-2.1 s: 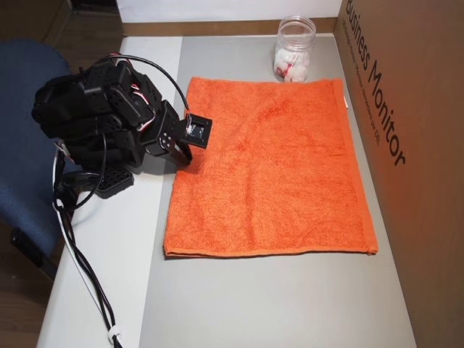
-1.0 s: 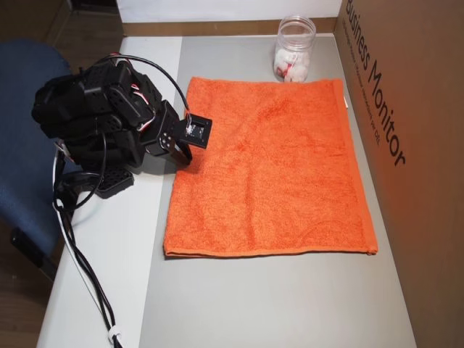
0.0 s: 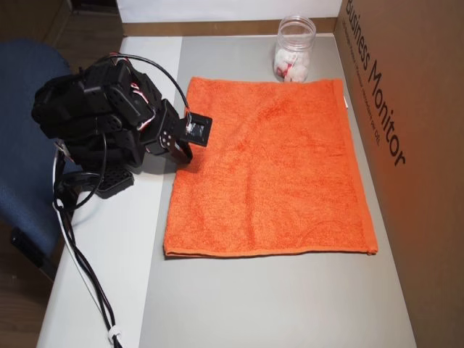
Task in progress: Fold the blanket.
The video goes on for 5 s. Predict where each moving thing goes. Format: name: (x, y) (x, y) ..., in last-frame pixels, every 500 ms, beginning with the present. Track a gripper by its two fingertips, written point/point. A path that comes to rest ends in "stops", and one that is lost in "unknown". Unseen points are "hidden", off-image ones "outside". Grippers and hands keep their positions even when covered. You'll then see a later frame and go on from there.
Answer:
black robot gripper: (188, 163)/(192, 157) (189, 129)/(192, 124) (189, 94)/(192, 90) (187, 73)/(193, 70) (183, 73)/(194, 73) (178, 73)/(195, 75) (179, 70)/(198, 73) (180, 81)/(198, 83) (185, 88)/(202, 92) (192, 86)/(207, 90) (195, 86)/(206, 89)

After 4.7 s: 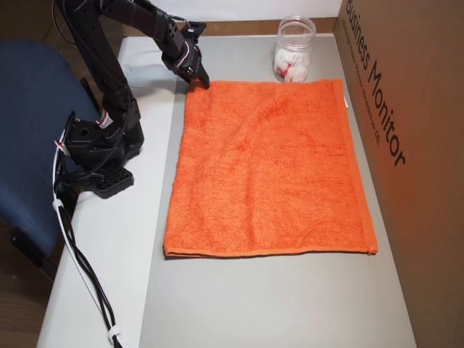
orange towel: (268, 171) (266, 171) (265, 170) (260, 174) (255, 168) (248, 154) (250, 149) (256, 150) (264, 164) (271, 177) (275, 185)
black robot gripper: (194, 85)/(208, 88) (196, 87)/(205, 90) (198, 89)/(203, 91) (191, 91)/(195, 93) (192, 76)/(196, 74) (197, 42)/(199, 38) (221, 26)/(220, 22) (243, 32)/(241, 28) (272, 62)/(272, 57) (300, 94)/(301, 88) (323, 136)/(324, 130)

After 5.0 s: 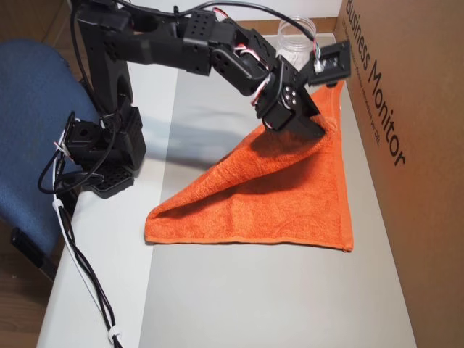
orange towel: (275, 185) (278, 189) (281, 193) (285, 199) (288, 203) stops
black robot gripper: (323, 136)/(324, 130) (326, 172)/(329, 167) (330, 209)/(333, 203) (331, 237)/(335, 232) (328, 257)/(338, 242) (333, 266)/(343, 238) (332, 256)/(337, 236) (325, 265)/(328, 254) (321, 276)/(325, 266) (315, 264)/(318, 253) (257, 282)/(264, 270)

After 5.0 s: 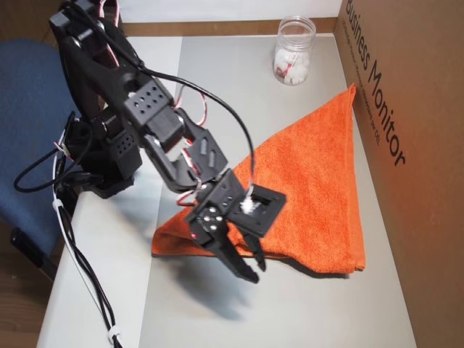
black robot gripper: (257, 282)/(264, 270) (215, 246)/(225, 237) (182, 216)/(191, 210) (169, 203)/(178, 200) (154, 209)/(165, 207) (150, 222)/(162, 220) (157, 227)/(175, 224) (162, 230)/(186, 225) (163, 232)/(187, 228) (167, 236)/(188, 234) (172, 237)/(186, 235)

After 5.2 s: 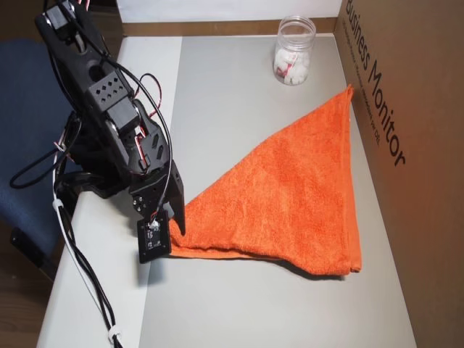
orange towel: (286, 205) (272, 207) (261, 207) (253, 206) (263, 200) (271, 189) (277, 169) (276, 174) (273, 182) (272, 183) (270, 184)
black robot gripper: (174, 237)/(183, 235) (162, 230)/(172, 229) (160, 205)/(170, 203) (165, 168)/(175, 164) (202, 140)/(210, 132) (263, 103)/(265, 92) (298, 71)/(297, 63) (298, 73)/(296, 68) (292, 87)/(292, 83) (286, 97)/(286, 93) (279, 106)/(279, 102)

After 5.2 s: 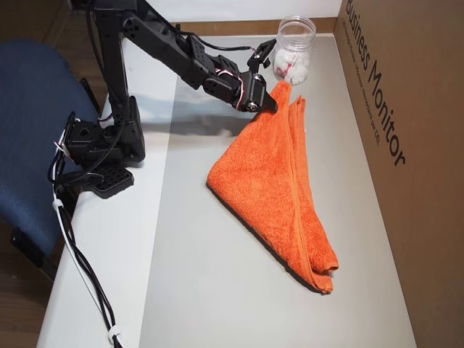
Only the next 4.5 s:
black robot gripper: (276, 110)/(277, 106) (291, 104)/(291, 101) (293, 116)/(294, 112) (296, 111)/(296, 107) (296, 92)/(295, 89) (295, 70)/(294, 67) (298, 49)/(297, 46) (291, 46)/(290, 41) (266, 67)/(267, 61) (237, 93)/(239, 87)

